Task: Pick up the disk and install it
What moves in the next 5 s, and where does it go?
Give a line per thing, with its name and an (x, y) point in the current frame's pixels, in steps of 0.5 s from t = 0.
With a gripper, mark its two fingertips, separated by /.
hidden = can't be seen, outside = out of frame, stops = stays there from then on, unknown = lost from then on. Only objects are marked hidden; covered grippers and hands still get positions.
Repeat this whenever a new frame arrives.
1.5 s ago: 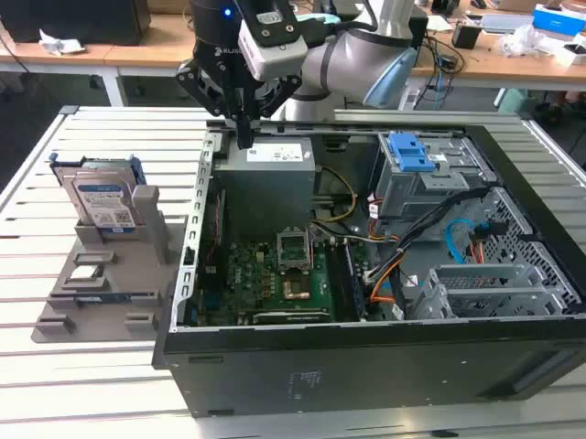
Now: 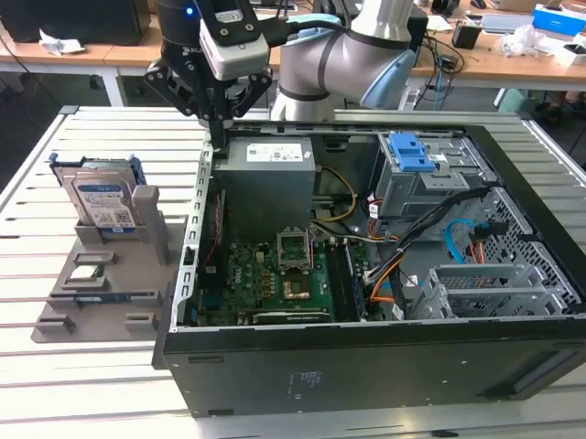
black robot gripper: (216, 147)/(223, 147) (204, 147)/(211, 147) (192, 147)/(200, 146) (184, 147)/(191, 146) (174, 147)/(181, 146) (160, 148)/(167, 147) (149, 148)/(156, 147) (141, 148)/(149, 147) (134, 148)/(141, 147) (125, 148)/(132, 147) (114, 148)/(122, 147)

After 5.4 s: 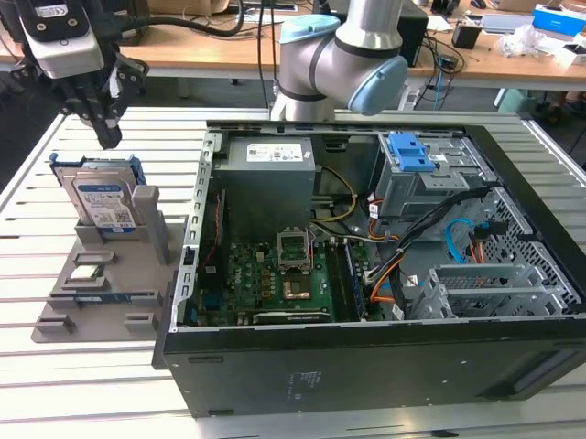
black robot gripper: (106, 148)/(114, 147) (97, 148)/(104, 147) (88, 148)/(95, 147) (76, 148)/(84, 147) (61, 148)/(68, 147) (48, 148)/(55, 147) (40, 148)/(48, 147) (34, 148)/(42, 147) (29, 148)/(37, 147) stops

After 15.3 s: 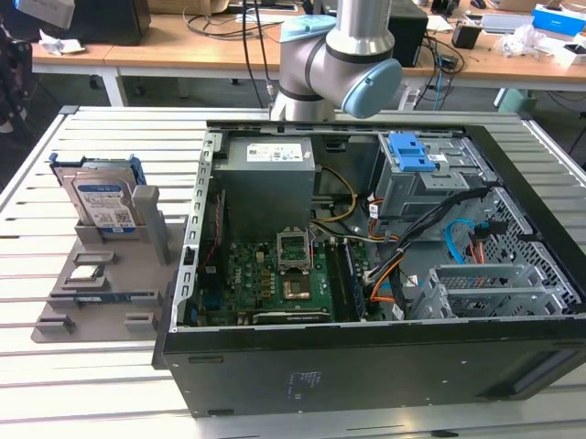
black robot gripper: (21, 145)/(26, 140) (20, 145)/(26, 138) (18, 147)/(28, 135) (16, 149)/(29, 133) (12, 152)/(32, 129) (15, 154)/(36, 127) (21, 155)/(42, 126) (27, 154)/(47, 126) (33, 154)/(51, 127) (39, 156)/(57, 130) (43, 160)/(60, 134)

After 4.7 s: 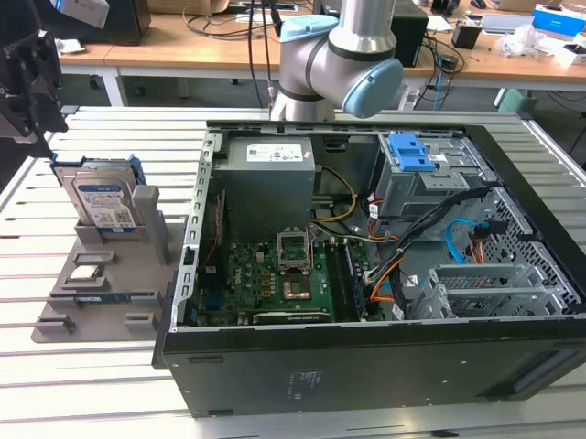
black robot gripper: (41, 157)/(59, 131) (44, 161)/(61, 135) (48, 165)/(64, 140) (51, 169)/(68, 144) (55, 173)/(71, 148) (60, 178)/(75, 153) (64, 185)/(79, 159) (70, 180)/(84, 155) (75, 177)/(89, 152) (80, 177)/(92, 153) (82, 182)/(94, 158)

